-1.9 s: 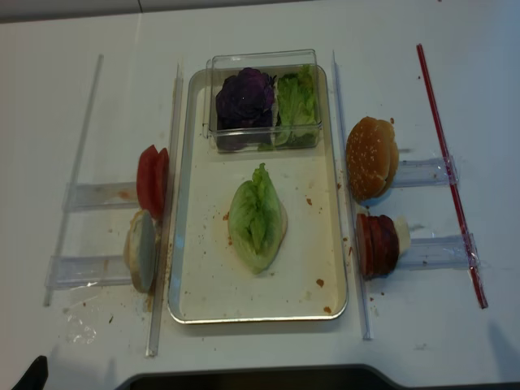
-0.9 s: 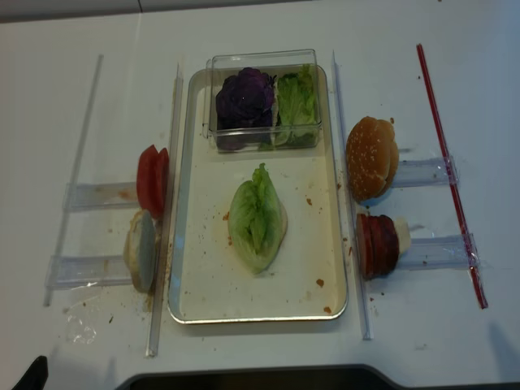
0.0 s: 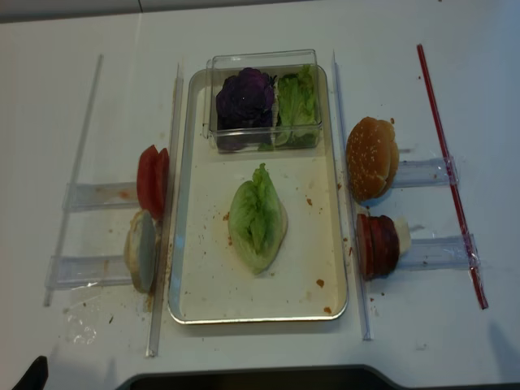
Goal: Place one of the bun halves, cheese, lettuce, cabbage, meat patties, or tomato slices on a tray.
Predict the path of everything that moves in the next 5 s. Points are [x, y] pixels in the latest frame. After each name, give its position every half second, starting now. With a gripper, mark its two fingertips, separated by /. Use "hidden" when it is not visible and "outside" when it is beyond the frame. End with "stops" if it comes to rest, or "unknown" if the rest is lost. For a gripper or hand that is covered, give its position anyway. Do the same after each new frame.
left gripper: [43, 357]/[0, 340] [43, 357]/[0, 340] [34, 331]/[0, 314] [49, 291]/[0, 270] [84, 213]/[20, 185] [134, 178]/[93, 177] [170, 156]/[145, 168] [177, 161]/[152, 162] [184, 155]/[158, 160] [189, 159]/[163, 165] [189, 165]/[165, 170]

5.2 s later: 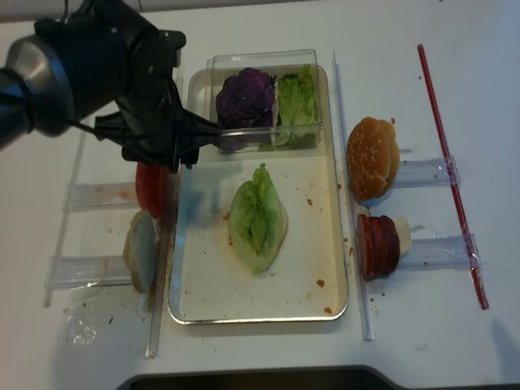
red tomato slice: [160, 182] [159, 184] [159, 184] [158, 184] [156, 179] [150, 175] [161, 170] [182, 164] [204, 160] [229, 175] [251, 190]
left gripper: [188, 167]/[166, 171] [185, 177]/[163, 178] [175, 175]/[160, 175] [169, 174]/[164, 173] [165, 163]/[160, 161] [147, 165]/[142, 163] [154, 162]/[149, 162] [180, 153]/[174, 155] [205, 145]/[199, 149] [228, 160]/[222, 165] [249, 174]/[244, 180]

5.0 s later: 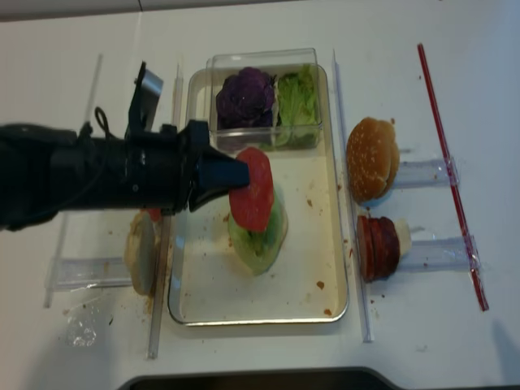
red tomato slice: [251, 189] [254, 193] [256, 197] [255, 197] [255, 202] [257, 209] [257, 212] stops
left gripper: [249, 174]/[244, 180] [252, 179]/[247, 184] [255, 183]/[250, 189] [252, 184]/[247, 190] [254, 188]/[249, 194] [255, 195]/[249, 201] [258, 185]/[248, 196] [261, 170]/[246, 189] [262, 160]/[245, 180] [262, 153]/[244, 169] [248, 150]/[225, 161]

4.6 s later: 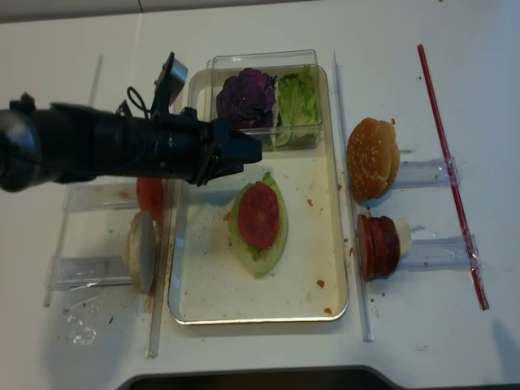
left gripper: [262, 151]/[244, 167] [245, 150]/[221, 160] [218, 147]/[188, 150] [167, 149]/[136, 148] [143, 154]/[110, 150] [127, 173]/[94, 181] [95, 240]/[58, 245] [59, 307]/[17, 289] [48, 348]/[6, 333] [52, 368]/[10, 353] [59, 365]/[16, 349]

